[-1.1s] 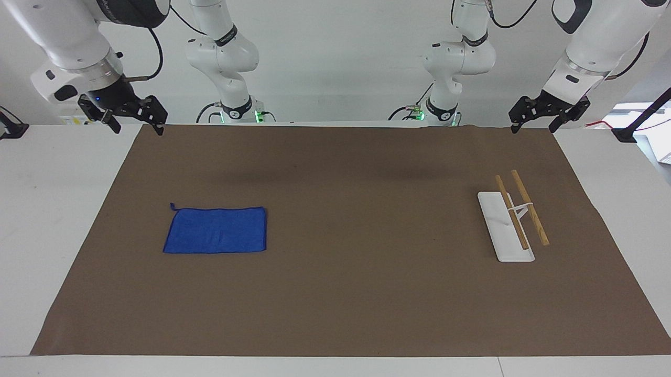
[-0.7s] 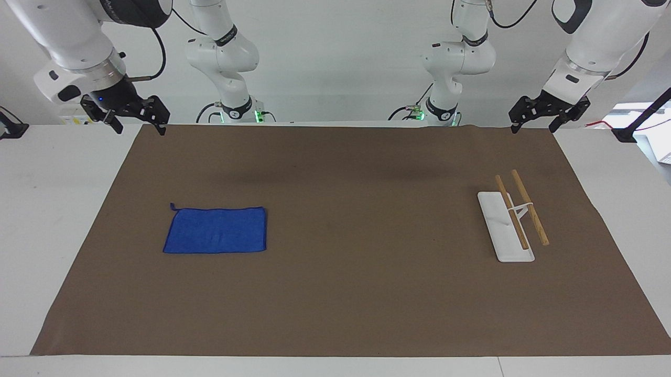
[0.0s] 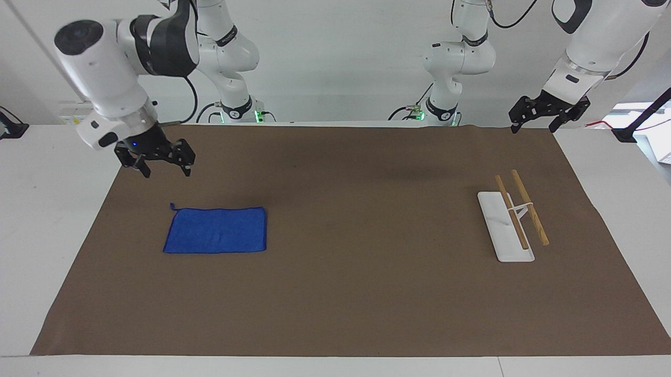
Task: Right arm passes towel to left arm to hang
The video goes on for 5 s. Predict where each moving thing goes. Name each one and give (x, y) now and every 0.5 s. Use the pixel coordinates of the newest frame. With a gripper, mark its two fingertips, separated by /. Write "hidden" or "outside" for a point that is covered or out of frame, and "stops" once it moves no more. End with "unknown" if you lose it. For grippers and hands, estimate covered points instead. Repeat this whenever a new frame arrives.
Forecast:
blue towel: (216, 230) (216, 230) (216, 230) (217, 230) (221, 230) (257, 222) (327, 206) (386, 192) stops
robot's left gripper: (517, 130)/(552, 129) (517, 130)/(552, 129) (517, 130)/(552, 129) (517, 130)/(552, 129) (517, 130)/(552, 129) (525, 129)/(559, 125) (476, 157)/(504, 146) (428, 190)/(443, 170) (417, 201)/(426, 180) (407, 197)/(413, 178) (407, 192)/(410, 177)
robot's right gripper: (151, 176)/(188, 175) (196, 218)/(226, 215) (204, 225)/(229, 223) (207, 226)/(230, 224) (218, 225)/(220, 225) (244, 210)/(245, 210) (334, 193)/(335, 194) (384, 181)/(385, 181) stops

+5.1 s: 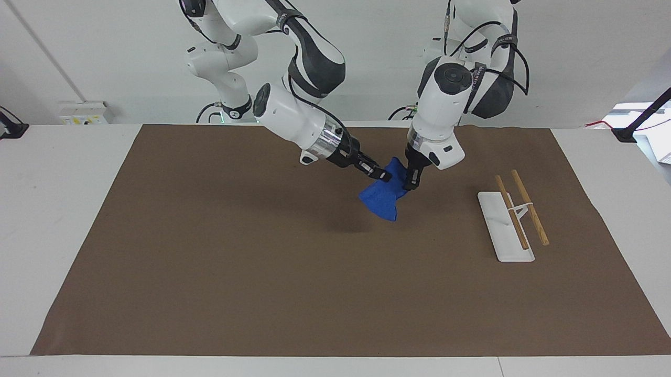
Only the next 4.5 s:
blue towel: (385, 191) (389, 187) (404, 206) (464, 207) (510, 209) (524, 206) (525, 206) (521, 211) (517, 215) (517, 215)
robot's left gripper: (407, 190)/(409, 179) (415, 188)/(415, 187) (425, 184)/(425, 183) (488, 188)/(488, 187) (545, 190)/(545, 189) (575, 182)/(575, 180) (574, 187)/(574, 186) (575, 192)/(574, 187) (544, 188)/(549, 164) (536, 143)/(566, 133)
robot's right gripper: (388, 178)/(389, 178) (389, 177)/(390, 178) (357, 190)/(375, 194) (241, 214)/(274, 216) (138, 152)/(178, 154) (117, 126)/(158, 127) (128, 132)/(168, 131) (135, 133)/(173, 132) (133, 131)/(172, 130) (128, 135)/(167, 135)

